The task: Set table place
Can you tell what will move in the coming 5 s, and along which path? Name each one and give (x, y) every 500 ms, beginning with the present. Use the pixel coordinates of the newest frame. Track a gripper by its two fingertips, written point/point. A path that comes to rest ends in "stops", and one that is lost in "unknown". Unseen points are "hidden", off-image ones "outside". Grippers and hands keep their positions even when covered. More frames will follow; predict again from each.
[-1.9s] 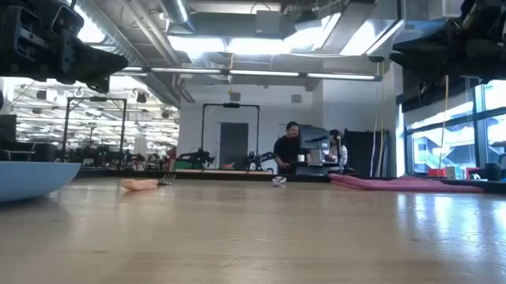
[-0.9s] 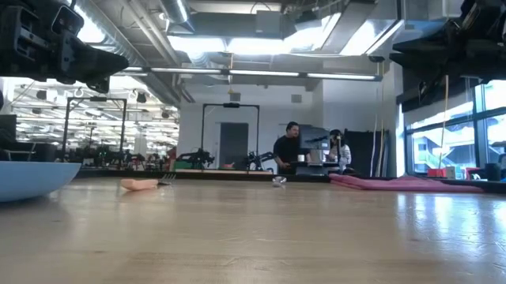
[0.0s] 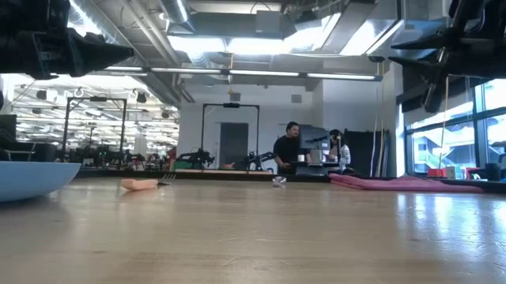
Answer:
light blue plate: (28, 181) (28, 181) (28, 181) (28, 181) (28, 181) (28, 181) (30, 181) (39, 182) (87, 76) (216, 116) (242, 150)
robot's left gripper: (134, 53)/(131, 54) outside outside (82, 46)/(81, 38) (38, 115)/(33, 111) (32, 148)/(15, 141) (39, 167)/(25, 162) (42, 182)/(38, 181) (104, 107)/(104, 107) (221, 106)/(221, 106) (228, 170)/(228, 170)

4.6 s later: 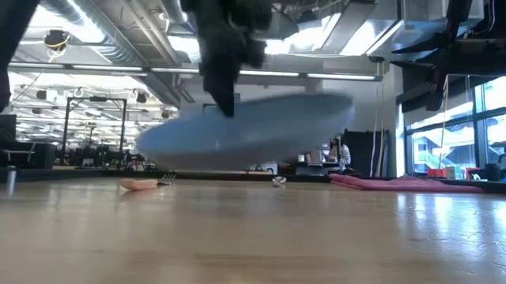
light blue plate: (245, 133) (241, 154) (237, 176) (236, 185) stops
robot's left gripper: (230, 120)/(230, 120) (227, 176)/(227, 176) (226, 173)/(228, 171) (254, 117)/(257, 113) (258, 107)/(260, 103) (224, 106)/(225, 103) (225, 105)/(226, 103) (226, 105)/(226, 104) (228, 108)/(228, 107) (248, 108)/(249, 108) (276, 104)/(277, 103)
robot's right gripper: (397, 46)/(396, 54) (396, 43)/(395, 51) (396, 43)/(395, 52) outside outside outside (404, 6)/(406, 15) outside outside outside (468, 46)/(469, 54)

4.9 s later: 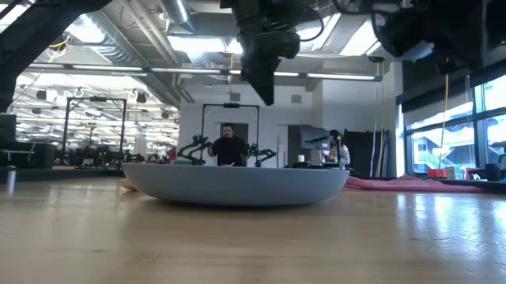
black bowl: hidden hidden hidden hidden hidden hidden hidden hidden (411, 33) (340, 48) (271, 92)
robot's left gripper: (271, 105)/(272, 105) (291, 99)/(292, 98) (295, 98)/(296, 97) (310, 89)/(311, 88) (322, 80)/(323, 79) (324, 76)/(326, 75) (320, 79)/(321, 77) (311, 79)/(312, 78) (243, 42)/(244, 41) outside outside
robot's right gripper: (484, 44)/(485, 53) (454, 27)/(453, 55) outside outside outside outside outside outside outside (346, 56)/(346, 57) (289, 114)/(290, 115)

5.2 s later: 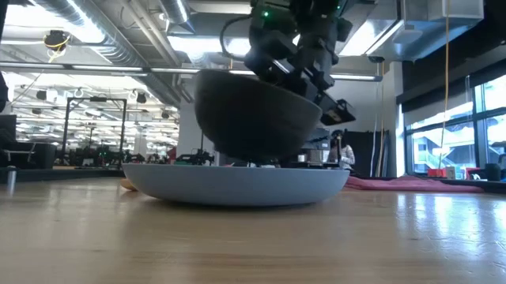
black bowl: (256, 115) (256, 86) (259, 113) (259, 140) (245, 149) (229, 151) (226, 150) (223, 150) stops
robot's left gripper: outside outside outside outside outside outside outside outside (135, 83)/(143, 84) (128, 139)/(145, 140) (137, 164)/(155, 162)
robot's right gripper: (292, 131)/(292, 131) (273, 102)/(273, 102) (282, 120)/(282, 120) (285, 151)/(286, 151) (274, 152)/(279, 156) (227, 126)/(234, 132) (255, 100)/(260, 106) (302, 8)/(304, 17) outside outside/(323, 2) (322, 4)/(323, 9)

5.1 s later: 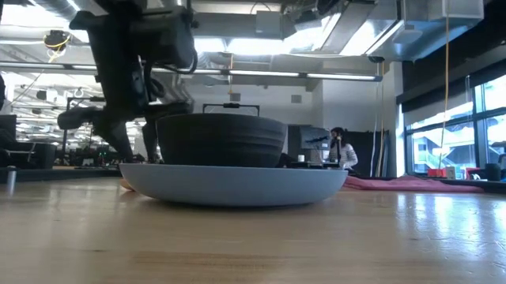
fork with orange handle: (146, 183) (146, 183) (145, 183) (142, 183) (133, 183) (96, 183) (60, 183) (51, 189) (40, 185) stops
robot's left gripper: (134, 166)/(151, 165) (138, 180)/(155, 177) (144, 187)/(160, 185) (146, 187)/(152, 186) (147, 187)/(150, 186) (116, 180)/(120, 180) (80, 182)/(87, 182) (67, 182)/(89, 183) (103, 110)/(119, 110) (58, 153)/(74, 155) (25, 171)/(25, 171)
robot's right gripper: (322, 4)/(323, 9) (320, 3)/(322, 8) (316, 2)/(318, 7) (315, 1)/(317, 6) outside/(314, 5) outside/(314, 5) outside/(314, 5) outside/(312, 4) (306, 14)/(310, 19) (320, 56)/(323, 59) (318, 56)/(321, 59)

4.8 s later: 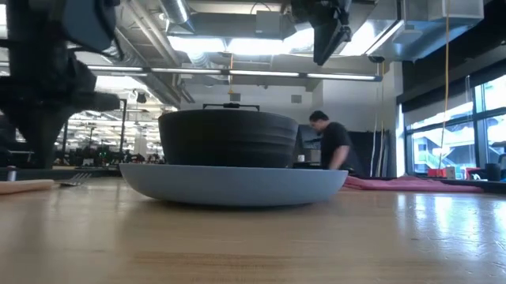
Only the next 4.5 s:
fork with orange handle: (40, 185) (40, 185) (44, 185) (73, 187) (106, 188) stops
robot's left gripper: (41, 156)/(42, 157) (24, 190)/(25, 190) (34, 190)/(34, 190) (78, 189)/(78, 189) (75, 167)/(75, 167) (114, 89)/(118, 88) (105, 76)/(118, 75) (102, 66)/(111, 66) (99, 65)/(108, 65) (99, 65)/(108, 65)
robot's right gripper: (318, 56)/(321, 60) (317, 56)/(320, 59) (312, 55)/(315, 58) (311, 55)/(315, 58) (306, 54)/(309, 57) (283, 76)/(290, 80) (270, 109)/(285, 112) (263, 144)/(279, 145) (270, 151)/(286, 152) (268, 176)/(284, 176)

